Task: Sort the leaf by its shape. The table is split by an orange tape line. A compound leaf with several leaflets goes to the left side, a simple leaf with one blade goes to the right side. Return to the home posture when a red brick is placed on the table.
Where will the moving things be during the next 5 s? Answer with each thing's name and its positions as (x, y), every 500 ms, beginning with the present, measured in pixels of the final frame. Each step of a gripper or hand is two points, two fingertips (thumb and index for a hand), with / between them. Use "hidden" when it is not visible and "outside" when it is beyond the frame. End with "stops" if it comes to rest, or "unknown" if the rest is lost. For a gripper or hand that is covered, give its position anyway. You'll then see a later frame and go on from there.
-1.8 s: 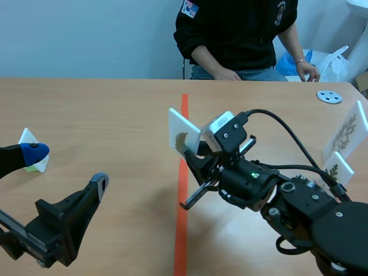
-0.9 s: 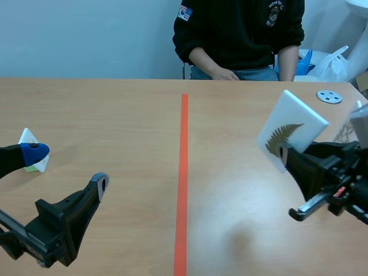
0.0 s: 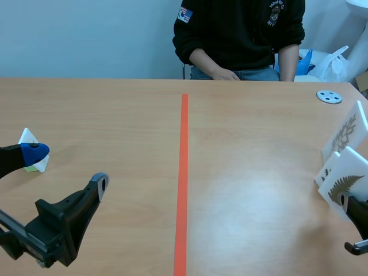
white card with fern leaf: (348, 184) (342, 193) (339, 201) stops
white card with three-lobed leaf: hidden hidden hidden hidden hidden hidden hidden (234, 88) (200, 154) (187, 180) (187, 180)
hand on the left: (240, 80)/(236, 83) (247, 79)/(243, 82) outside outside outside outside outside (230, 90)/(225, 100) (211, 157)/(180, 164) (212, 149)/(166, 157) (222, 99)/(203, 104)
robot's left gripper: (46, 153)/(99, 175) (46, 153)/(99, 175) (46, 153)/(99, 175) (46, 153)/(99, 175) (46, 153)/(99, 175) (46, 153)/(99, 176) (46, 153)/(100, 176) (50, 155)/(102, 179) (56, 157)/(107, 183) (61, 159)/(110, 191) (103, 173)/(141, 207)
robot's right gripper: (344, 196)/(347, 195) (337, 202)/(341, 201) (331, 210)/(341, 209) (315, 192)/(365, 186) (316, 180)/(367, 164) (325, 167)/outside (313, 153)/outside (309, 147)/(365, 122) stops

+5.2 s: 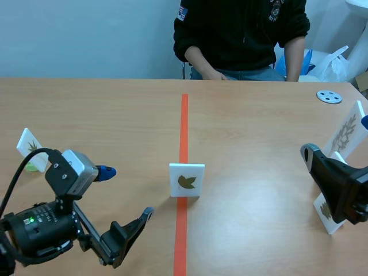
white card with three-lobed leaf: (187, 180) (187, 180) (187, 180) (189, 181) (184, 175) (151, 150) (79, 158) (30, 167) (16, 178) (16, 182) (17, 183)
hand on the left: (226, 79)/(221, 83) (236, 80)/(231, 83) (235, 79)/(231, 82) (235, 79)/(231, 82) (235, 79)/(231, 82) (235, 79)/(231, 82) (236, 80)/(232, 83) (237, 80)/(232, 83) (239, 79)/(234, 83) (240, 80)/(235, 83) (248, 75)/(243, 81)
hand on the right: outside outside outside outside outside outside outside (301, 57)/(306, 58) outside outside (297, 70)/(305, 75)
robot's left gripper: (114, 175)/(148, 207) (151, 170)/(184, 196) (169, 170)/(202, 197) (181, 180)/(189, 187) (187, 179)/(187, 180) (143, 150)/(144, 151) (51, 152)/(53, 152) (21, 169)/(22, 169) (10, 178)/(12, 178) (8, 185)/(10, 185) outside/(38, 171)

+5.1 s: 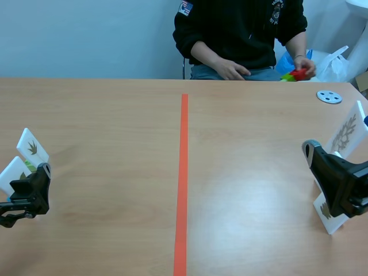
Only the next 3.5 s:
red and green brick flower: (295, 75) (251, 77) (253, 81) (253, 82) (254, 65) (226, 93) (183, 166) (182, 174)
hand on the left: (250, 74)/(245, 81) (258, 72)/(246, 80) (258, 76)/(247, 81) (258, 78)/(248, 82) (261, 60)/(255, 70) (231, 86)/(225, 106) (180, 153)/(163, 176) (176, 158)/(153, 177)
hand on the right: (297, 70)/(305, 75) (252, 70)/(259, 80) outside outside outside outside outside outside
robot's left gripper: outside/(41, 166) outside/(37, 148) (51, 128)/(98, 156) (85, 145)/(133, 171) (76, 148)/(124, 172) stops

